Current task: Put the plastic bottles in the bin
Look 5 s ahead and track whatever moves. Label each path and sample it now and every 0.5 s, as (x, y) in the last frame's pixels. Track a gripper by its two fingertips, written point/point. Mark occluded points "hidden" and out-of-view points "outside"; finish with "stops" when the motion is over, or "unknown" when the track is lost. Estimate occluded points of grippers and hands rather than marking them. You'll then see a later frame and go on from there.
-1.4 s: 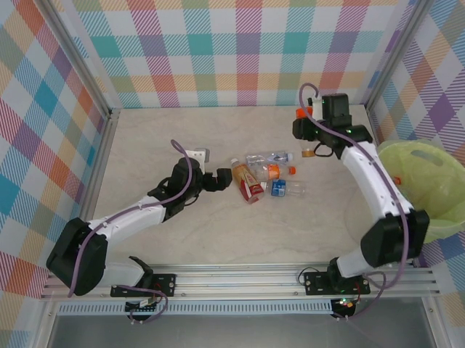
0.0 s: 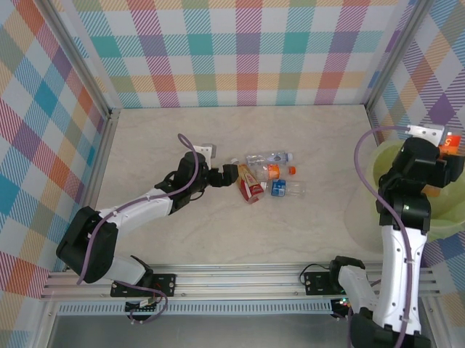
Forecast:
bottle with wide orange label: (442, 162) hidden hidden hidden hidden (399, 192) stops
red and gold tea bottle: (247, 182) (247, 182) (247, 182) (247, 183) (246, 185) (245, 184) (247, 172) (249, 164) (252, 164) (260, 166) (286, 148)
robot's left gripper: (212, 167)/(234, 167) (210, 170)/(232, 168) (212, 181)/(234, 172) (226, 176)/(247, 165) (227, 181)/(243, 173) (231, 180)/(244, 174) (234, 166)/(246, 160) (245, 155)/(255, 151) (248, 155)/(260, 151) (241, 151)/(256, 147) (189, 166)/(207, 154)
robot's right gripper: (430, 151)/(456, 156) (421, 149)/(463, 158) (344, 138)/(376, 140) (310, 151)/(330, 147) (303, 159)/(321, 154) (290, 163)/(307, 158) (261, 173)/(280, 168) (240, 181)/(258, 178) (243, 173)/(254, 173) (252, 176)/(264, 174) (277, 160)/(293, 154)

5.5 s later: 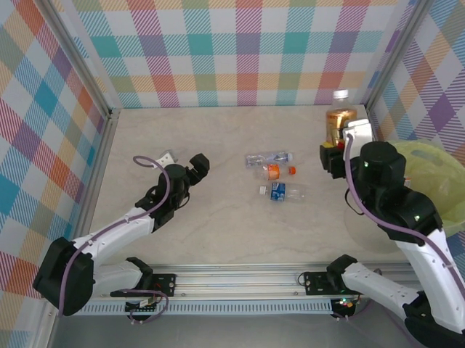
red and gold tea bottle: (341, 133) (396, 140) (420, 163) (429, 187) (421, 182) (418, 181) stops
robot's left gripper: (183, 170)/(201, 157) (190, 171)/(208, 157) (194, 171)/(212, 157) (199, 168)/(217, 155) (200, 169)/(218, 156) (200, 172)/(218, 159) (200, 172)/(218, 159) (193, 173)/(211, 160) (187, 174)/(206, 162) (189, 177)/(208, 165) (196, 175)/(216, 165)
robot's right gripper: (327, 142)/(349, 137) (383, 145)/(410, 145) (402, 170)/(427, 172) (410, 178)/(451, 183) (383, 166)/(423, 172) (328, 150)/(359, 149) (294, 169)/(316, 159) (275, 191)/(291, 173) (273, 199)/(284, 180) (276, 205)/(284, 187) (276, 197)/(282, 183)

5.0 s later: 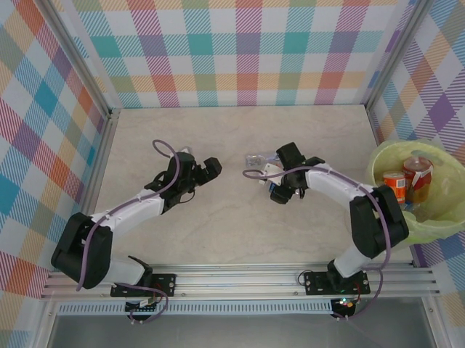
blue-label water bottle: (283, 188) (288, 175) (311, 150) (356, 136) (389, 135) hidden hidden (404, 181) stops
robot's left gripper: (197, 175)/(216, 165) (201, 176)/(220, 165) (207, 177)/(226, 167) (219, 174)/(237, 166) (234, 168)/(251, 166) (238, 168)/(255, 168) (233, 166)/(251, 165) (218, 167)/(238, 165) (207, 169)/(228, 165) stops
robot's right gripper: (275, 196)/(282, 183) (275, 175)/(286, 163) (292, 152)/(307, 142) (342, 131)/(366, 125) (398, 132)/(425, 133) (392, 147)/(432, 153) (338, 131)/(369, 129) (271, 156)/(290, 142) (268, 178)/(279, 160) (268, 185)/(272, 166) (269, 187)/(271, 173)

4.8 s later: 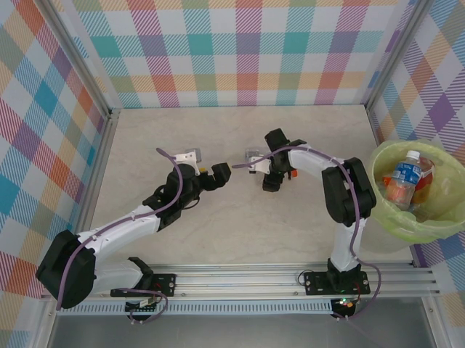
small orange-capped bottle: (276, 173) (281, 172) (286, 171) (313, 157) (337, 152) (355, 161) (374, 171) (385, 176) stops
clear bottle with pale label: (268, 157) (268, 157) (268, 157) (268, 157) (268, 157) (268, 157) (268, 157) (268, 157) (267, 157) (266, 157) (304, 156)
robot's left gripper: (205, 169)/(227, 165) (206, 170)/(227, 166) (211, 172)/(232, 170) (219, 170)/(241, 171) (225, 167)/(246, 168) (228, 165)/(249, 166) (226, 168)/(247, 166) (216, 170)/(238, 167) (191, 179)/(213, 171) (184, 180)/(206, 171) (185, 180)/(207, 171)
robot's right gripper: (267, 186)/(269, 170) (271, 186)/(274, 175) (273, 172)/(279, 162) (285, 156)/(295, 148) (343, 135)/(357, 131) (396, 147)/(414, 150) (375, 139)/(401, 145) (293, 131)/(311, 123) (268, 151)/(279, 139) (261, 167)/(266, 152) (266, 159)/(271, 149)

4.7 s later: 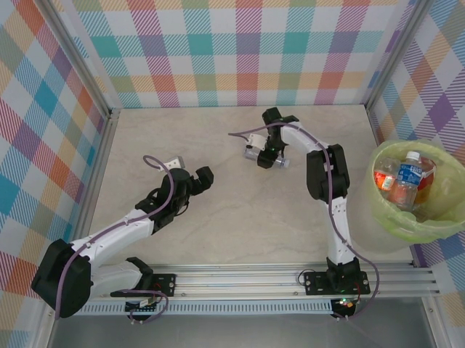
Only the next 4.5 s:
clear bottle with pale label: (266, 157) (329, 155) (392, 154) (445, 157) (448, 188) (437, 189) stops
robot's left gripper: (184, 180)/(206, 171) (187, 182)/(209, 173) (197, 178)/(218, 169) (197, 176)/(218, 167) (194, 175)/(216, 167) (149, 166)/(175, 154) (113, 192)/(136, 176) (137, 174)/(160, 167) (143, 175)/(168, 171) (141, 174)/(166, 170)
robot's right gripper: (262, 165)/(265, 155) (274, 136)/(282, 126) (384, 125)/(402, 125) (435, 156)/(456, 163) (439, 158)/outside (327, 130)/(356, 123) (289, 169)/(312, 164) (298, 173)/(320, 171) (300, 175)/(322, 172) (303, 170)/(325, 168)

